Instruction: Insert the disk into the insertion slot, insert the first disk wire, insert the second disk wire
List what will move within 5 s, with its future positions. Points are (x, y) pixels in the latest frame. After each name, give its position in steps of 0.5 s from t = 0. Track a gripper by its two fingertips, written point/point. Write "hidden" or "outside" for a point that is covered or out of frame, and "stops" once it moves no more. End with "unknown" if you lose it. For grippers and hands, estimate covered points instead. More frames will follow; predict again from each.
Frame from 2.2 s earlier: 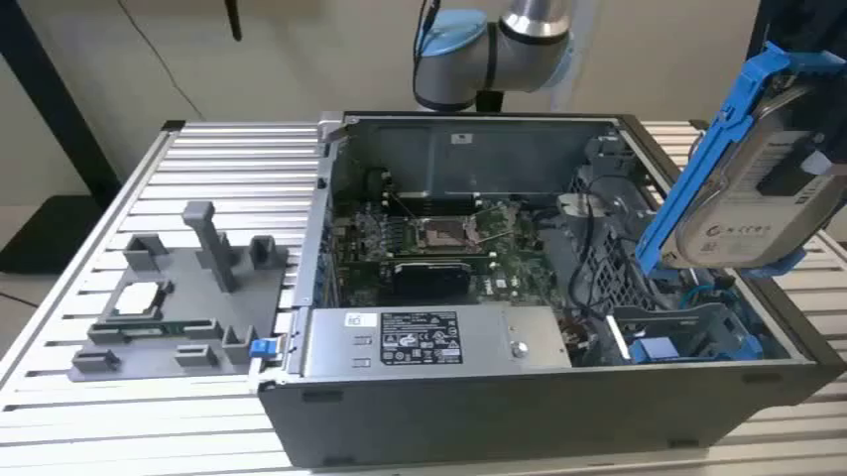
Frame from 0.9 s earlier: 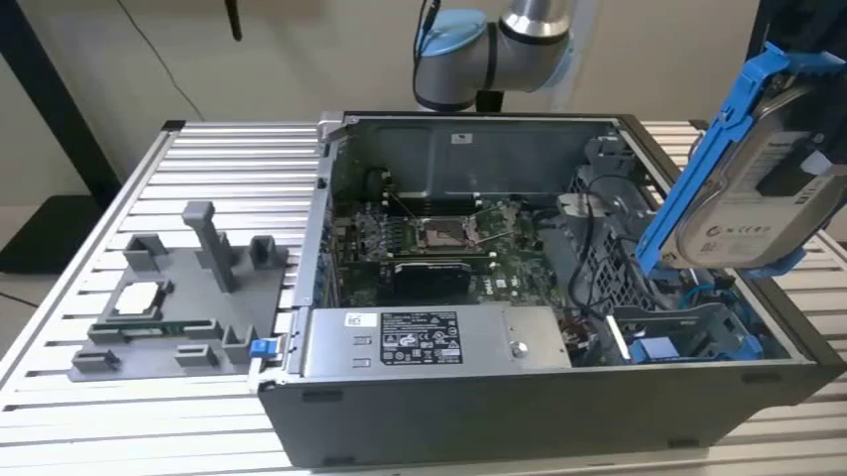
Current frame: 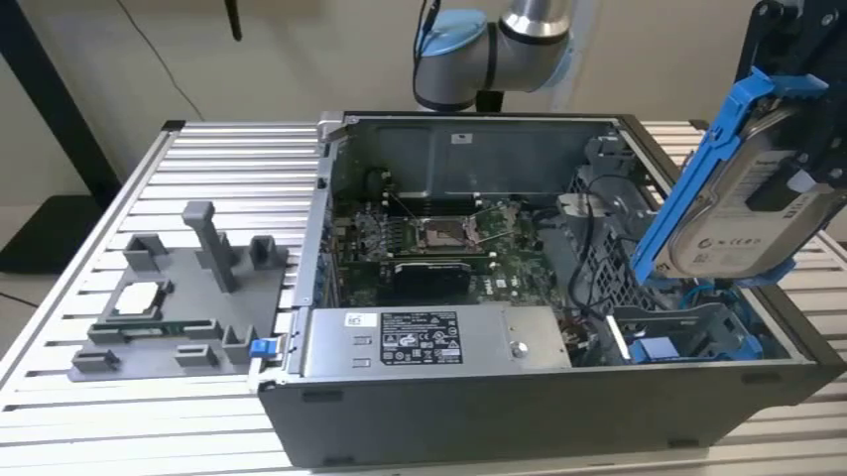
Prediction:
hard disk in blue caddy: (753, 193) (751, 196) (749, 199) (745, 204) (742, 208) (738, 213) (735, 218) (731, 222) (728, 225) (725, 230) (722, 235)
gripper: (723, 142)/(813, 226) (722, 143)/(812, 227) (720, 147)/(807, 231) (717, 151)/(803, 236) (713, 157)/(798, 242) (710, 162)/(792, 248) (708, 166)/(788, 252) (705, 170)/(784, 256) (703, 173)/(781, 259) (700, 178)/(776, 264) (698, 182)/(773, 269)

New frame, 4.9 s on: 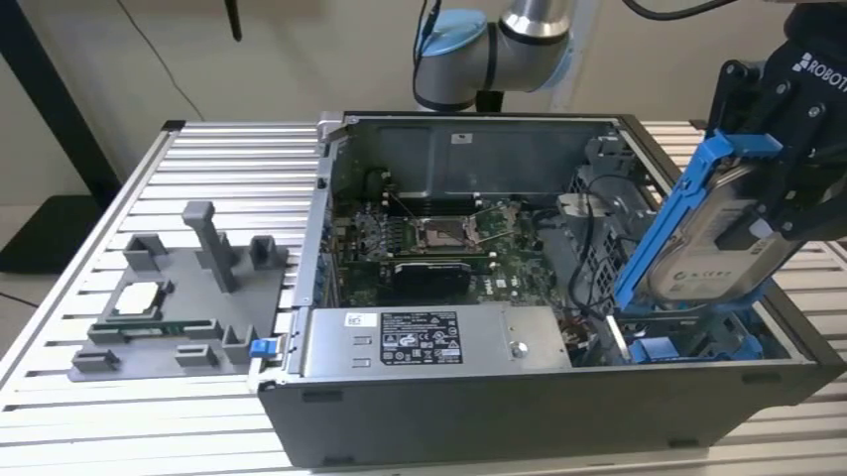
hard disk in blue caddy: (723, 234) (720, 238) (717, 241) (715, 245) (713, 249) (714, 252) (717, 255) (717, 257) (715, 262) (713, 266) (712, 269)
gripper: (698, 182)/(773, 268) (696, 186)/(770, 272) (694, 190)/(766, 276) (691, 194)/(762, 281) (689, 198)/(759, 285) (694, 202)/(763, 288) (698, 206)/(766, 292) (697, 210)/(764, 296) (695, 213)/(760, 299) stops

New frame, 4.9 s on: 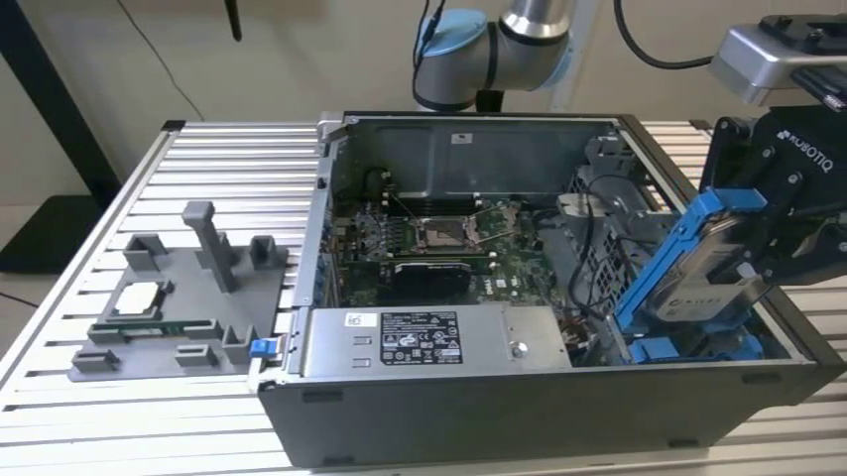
hard disk in blue caddy: (712, 268) (705, 274) (691, 284) (691, 284) (691, 284) (691, 283) (693, 281) (698, 276) (703, 271) (707, 266) (709, 263)
gripper: (695, 217)/(757, 304) (691, 223)/(752, 309) (689, 225)/(749, 311) (685, 222)/(745, 308) (685, 218)/(745, 305) (685, 218)/(745, 304) (704, 265)/(704, 265) (707, 258)/(707, 258) (714, 255)/(714, 255) (722, 250)/(722, 250) (721, 246)/(721, 246)

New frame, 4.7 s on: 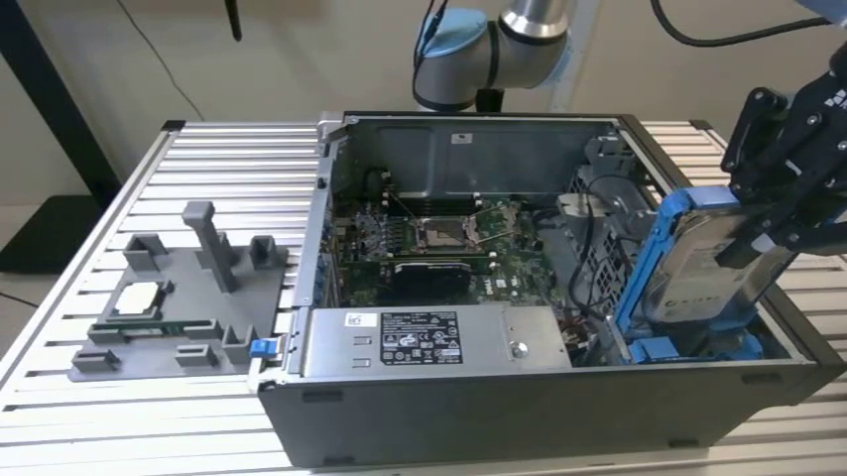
hard disk in blue caddy: (707, 264) (711, 262) (715, 261) (717, 261) (720, 262) (723, 263) (724, 265) (719, 269) (711, 279) (687, 310) (663, 341)
gripper: (721, 248)/(721, 248) (719, 245)/(719, 245) (738, 242)/(738, 242) (739, 238)/(739, 238) (752, 237)/(752, 237) (749, 243)/(749, 243) (743, 249)/(743, 249) (738, 254)/(738, 254) (734, 258)/(734, 258) (726, 263)/(726, 263) (710, 213)/(768, 299)

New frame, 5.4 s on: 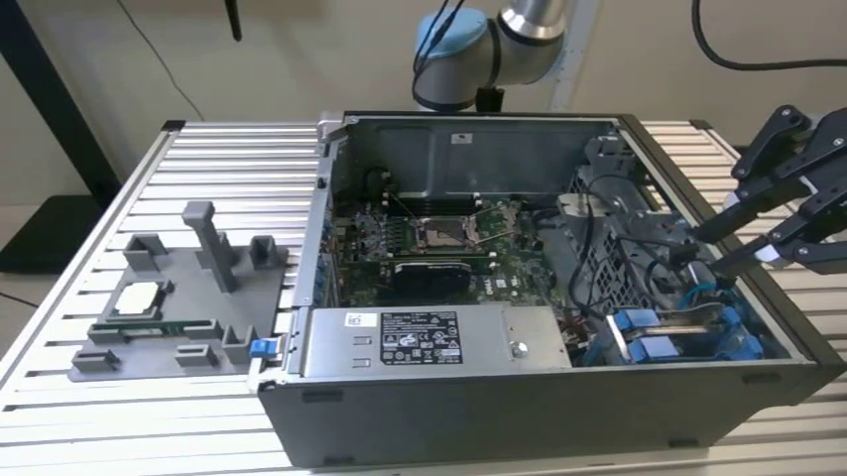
gripper: (705, 202)/(761, 289) (702, 198)/(755, 284) (707, 198)/(760, 282) (715, 197)/(768, 279) (723, 197)/(777, 279) (730, 196)/(785, 279) (731, 196)/(787, 278) (725, 196)/(781, 278) (712, 197)/(766, 279) (699, 197)/(752, 280) (692, 197)/(744, 280)

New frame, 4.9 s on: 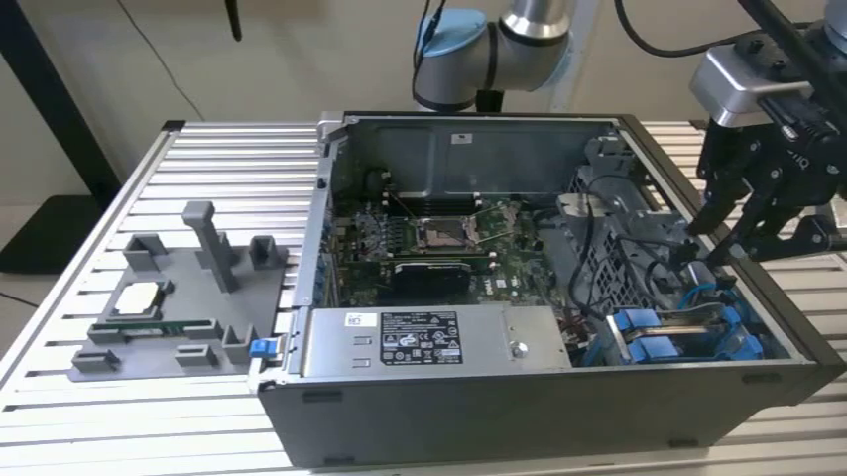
gripper: (693, 197)/(745, 280) (687, 197)/(739, 281) (681, 198)/(732, 281) (675, 198)/(724, 282) (671, 198)/(720, 282) (672, 201)/(721, 285) (668, 206)/(717, 289) (666, 203)/(714, 285) (670, 203)/(720, 284) (666, 203)/(715, 285) (684, 252)/(684, 252)

